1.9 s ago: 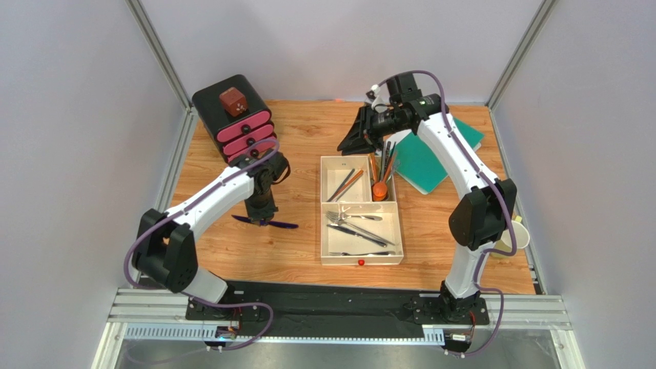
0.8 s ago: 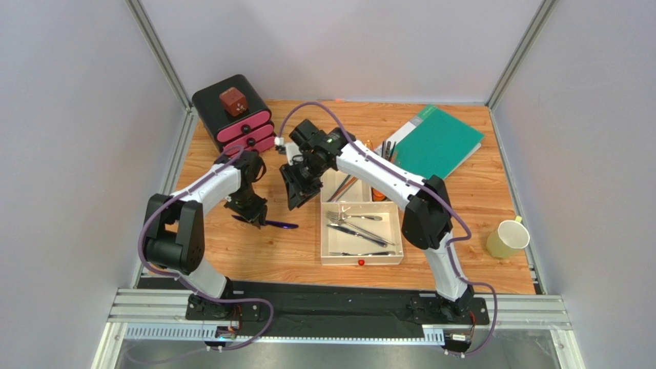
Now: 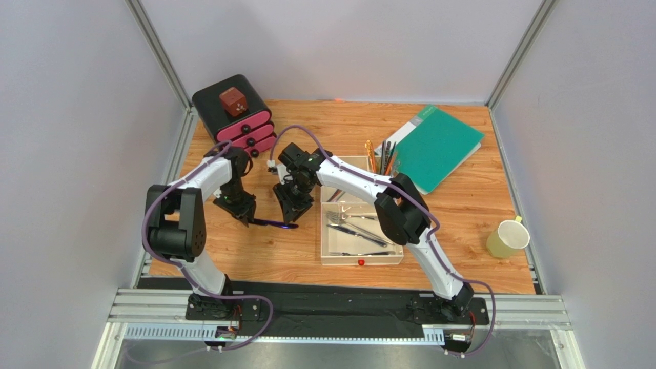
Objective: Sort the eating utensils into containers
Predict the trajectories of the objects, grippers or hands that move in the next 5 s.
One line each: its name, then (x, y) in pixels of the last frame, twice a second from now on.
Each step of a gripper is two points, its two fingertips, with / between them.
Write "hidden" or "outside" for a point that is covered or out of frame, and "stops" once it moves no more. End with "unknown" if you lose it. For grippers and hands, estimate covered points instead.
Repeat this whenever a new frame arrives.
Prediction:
robot's right gripper: (287, 223)/(293, 220) (275, 230)/(284, 224) (280, 226)/(288, 219) (282, 227)/(287, 222) (280, 234)/(286, 227) (282, 232)/(282, 232) (280, 236)/(280, 236) (281, 237)/(281, 237) (288, 234)/(288, 234) (290, 238)/(297, 231) (274, 236)/(283, 227)

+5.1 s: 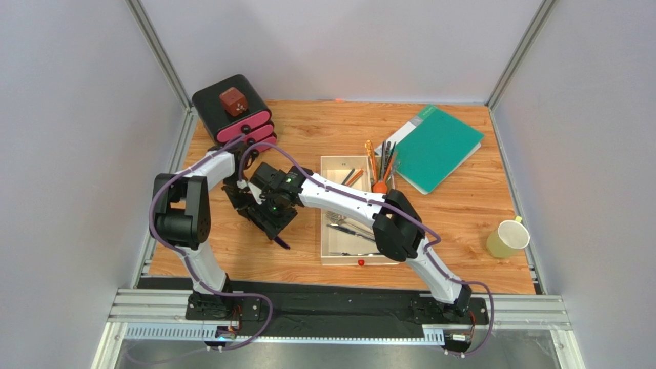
robot's right gripper: (272, 238)/(281, 228) (276, 244)/(286, 234) (276, 245)/(286, 234) (281, 240)/(281, 240) (278, 244)/(286, 236) (285, 246)/(294, 238) (296, 239)/(306, 232) (283, 242)/(294, 234) (279, 253)/(290, 244) (278, 257)/(289, 248) (285, 250)/(285, 250)

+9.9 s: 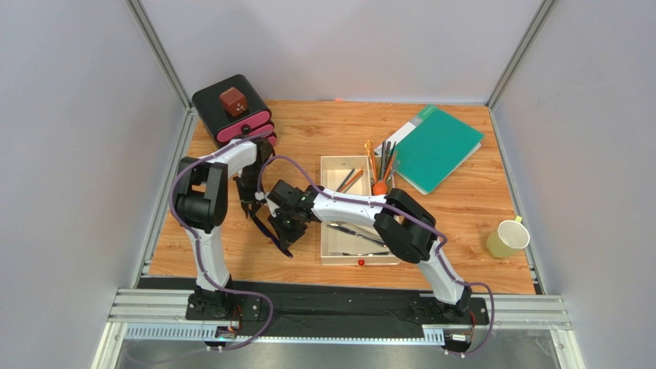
dark blue knife: (270, 235) (271, 235) (274, 237) (274, 238) (273, 240) (272, 241) (272, 241) (271, 241) (275, 234) (282, 227) (285, 222)
robot's left gripper: (247, 217)/(252, 216) (252, 212)/(256, 212) (249, 215)/(253, 215) (250, 213)/(255, 213) (245, 208)/(249, 207) (244, 208)/(249, 208) (240, 204)/(245, 203) (241, 208)/(245, 207) (241, 211)/(245, 210) stops
robot's right gripper: (286, 248)/(286, 248) (287, 248)/(287, 248) (289, 249)/(291, 248) (289, 251)/(296, 245) (280, 256)/(287, 249) (281, 255)/(288, 249) (279, 256)/(287, 250) (277, 257)/(285, 250) (286, 250)/(294, 244) (299, 237)/(308, 231) (299, 238)/(308, 231)

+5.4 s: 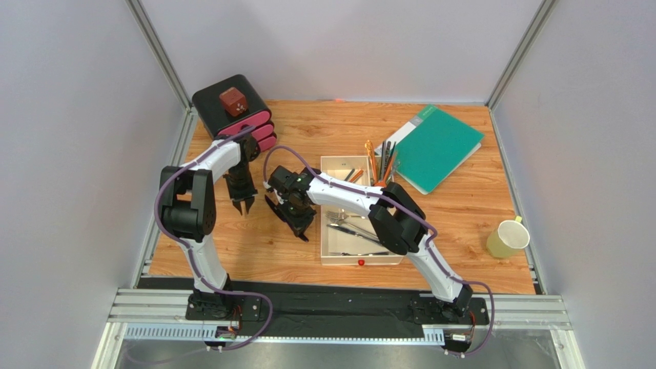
dark blue knife: (286, 218) (287, 218) (289, 217) (288, 218) (287, 218) (288, 217) (291, 219) (295, 219) (300, 215) stops
robot's left gripper: (242, 213)/(246, 212) (243, 208)/(247, 207) (243, 202)/(247, 201) (243, 201)/(247, 200) (237, 202)/(241, 201) stops
robot's right gripper: (301, 233)/(301, 233) (301, 233)/(301, 233) (304, 232)/(304, 232) (292, 230)/(302, 222) (290, 228)/(300, 221) (295, 225)/(296, 225) (296, 225)/(297, 225) (303, 227)/(303, 227) (296, 217)/(296, 217) (301, 216)/(310, 211) (306, 218)/(306, 218)

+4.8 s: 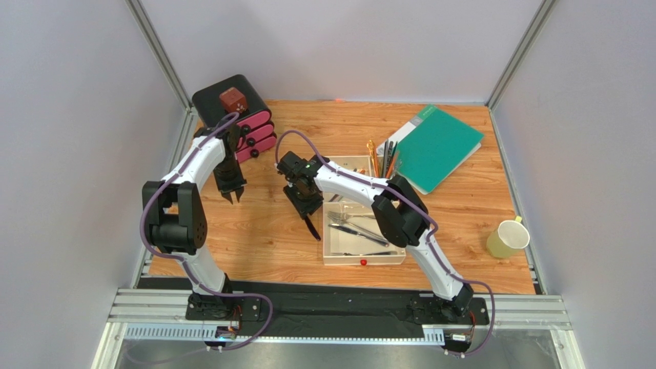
dark blue knife: (303, 214) (299, 219) (296, 232) (290, 220) (303, 199) (322, 195) (354, 225) (358, 237) stops
robot's left gripper: (233, 202)/(237, 201) (233, 202)/(236, 201) (229, 200)/(233, 199) (229, 200)/(233, 199) (230, 201)/(233, 199) (231, 205)/(234, 203) (231, 206)/(235, 205) (231, 200)/(235, 199) (247, 213)/(251, 212) (248, 216)/(252, 215) (249, 218)/(253, 217)
robot's right gripper: (304, 218)/(310, 214) (302, 223)/(302, 223) (299, 233)/(299, 233) (294, 221)/(294, 221) (304, 195)/(304, 195) (323, 188)/(323, 188) (356, 219)/(356, 219) (355, 217)/(355, 217) (346, 192)/(355, 189) (328, 192)/(332, 191) (322, 202)/(325, 201)

